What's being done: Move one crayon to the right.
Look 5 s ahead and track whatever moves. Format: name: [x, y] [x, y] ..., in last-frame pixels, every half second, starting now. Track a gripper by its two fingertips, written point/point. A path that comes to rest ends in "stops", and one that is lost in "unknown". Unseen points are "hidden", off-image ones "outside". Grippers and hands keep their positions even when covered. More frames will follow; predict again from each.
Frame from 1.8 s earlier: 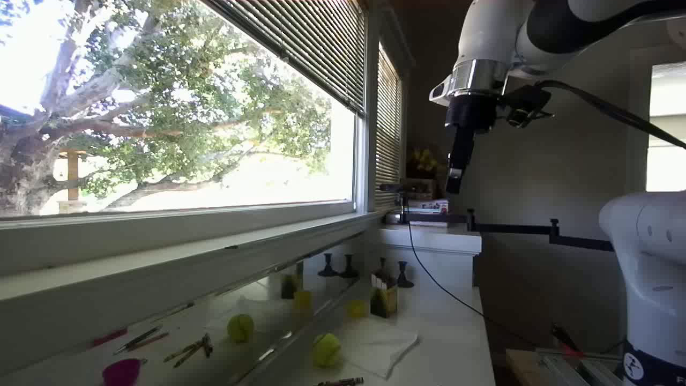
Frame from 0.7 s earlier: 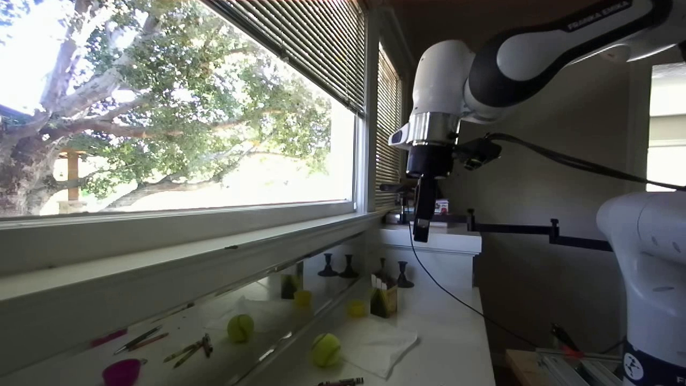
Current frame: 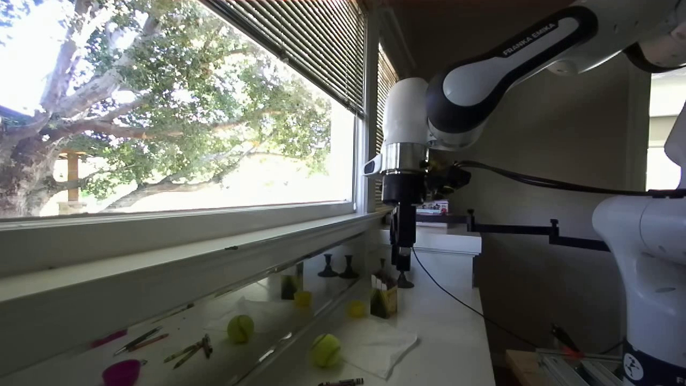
gripper: [396, 265]/[402, 270] [380, 276]/[395, 285] [358, 291]/[380, 303] [342, 298]/[366, 314] [317, 311]/[344, 329] [314, 329]/[346, 345] [316, 337]/[349, 351] [317, 351]/[353, 365] [313, 358]/[349, 373] [309, 371]/outside [314, 381]/outside

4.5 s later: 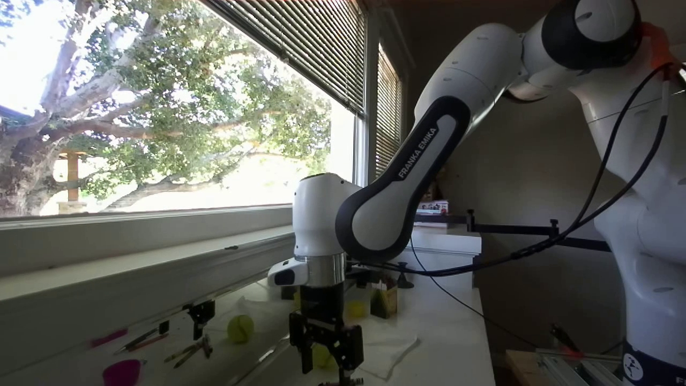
dark brown crayon: hidden hidden hidden hidden hidden hidden hidden [322, 371] [332, 361] [350, 342] [375, 331]
gripper: [309, 369]/[344, 385] [314, 380]/outside outside outside outside outside outside outside [323, 354]/[326, 355] [336, 333]/[338, 335] [366, 329]/[368, 330]

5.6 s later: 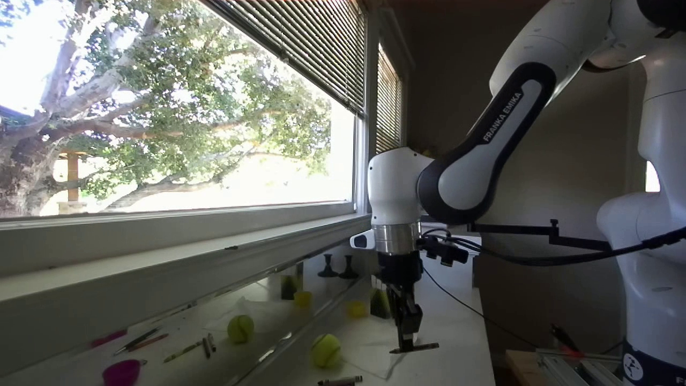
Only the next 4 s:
dark brown crayon: [415, 348] [409, 355] [396, 365] [387, 383] hidden hidden hidden hidden hidden
gripper: [405, 346]/[406, 349] [400, 352]/[401, 355] [387, 359]/[387, 362] [383, 385]/outside outside outside [365, 382]/outside [353, 316]/[344, 327] [377, 256]/[378, 262]

